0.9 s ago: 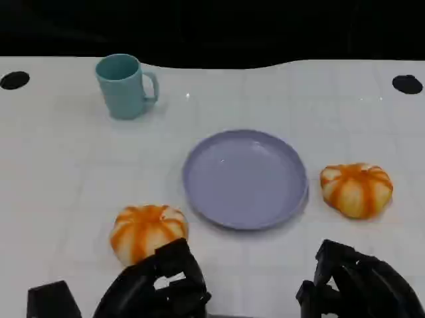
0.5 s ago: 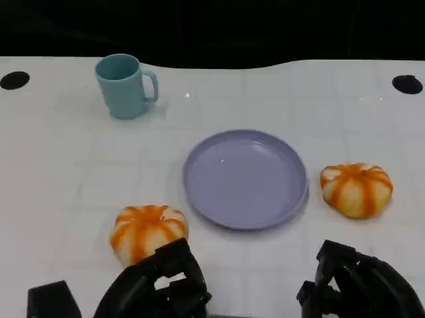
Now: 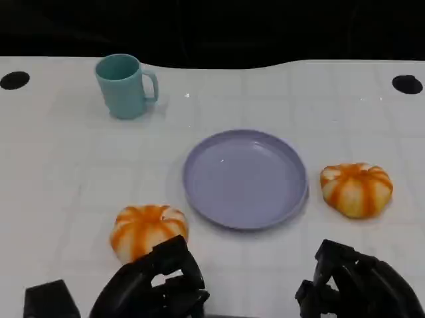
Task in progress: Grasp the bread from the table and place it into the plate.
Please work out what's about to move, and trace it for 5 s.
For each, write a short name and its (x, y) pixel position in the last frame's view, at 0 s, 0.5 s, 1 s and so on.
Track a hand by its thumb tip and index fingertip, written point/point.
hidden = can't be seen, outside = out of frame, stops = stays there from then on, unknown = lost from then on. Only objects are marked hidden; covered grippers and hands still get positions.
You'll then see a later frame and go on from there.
orange-striped bread bun: (149, 237) (149, 237) (149, 237) (149, 237) (149, 237) (149, 234) (148, 224) (148, 214) (157, 201) (182, 182) (207, 164)
left robot hand: (207, 295)/(201, 286) (210, 288)/(222, 239) (171, 277)/(187, 197) (159, 272)/(173, 187) (160, 267)/(171, 196) (161, 261)/(169, 203) (162, 252)/(167, 202) (162, 243)/(164, 201) (172, 231)/(172, 193) (194, 212)/(196, 174) (217, 194)/(221, 155)

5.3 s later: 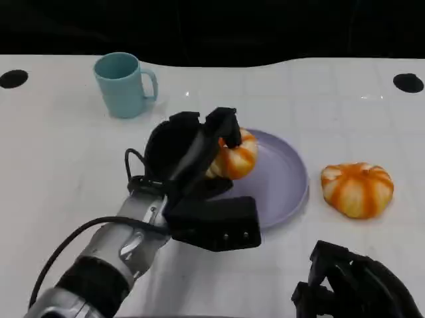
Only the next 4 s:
orange-striped bread bun: (222, 152) (229, 174) (226, 187) stops
left robot hand: (230, 184)/(235, 144) (229, 203)/(253, 160) (230, 197)/(256, 133) (239, 208)/(250, 135) (229, 227)/(232, 187) (214, 274)/(208, 264) (214, 290)/(211, 280) (207, 290)/(205, 281) (204, 288)/(201, 280)

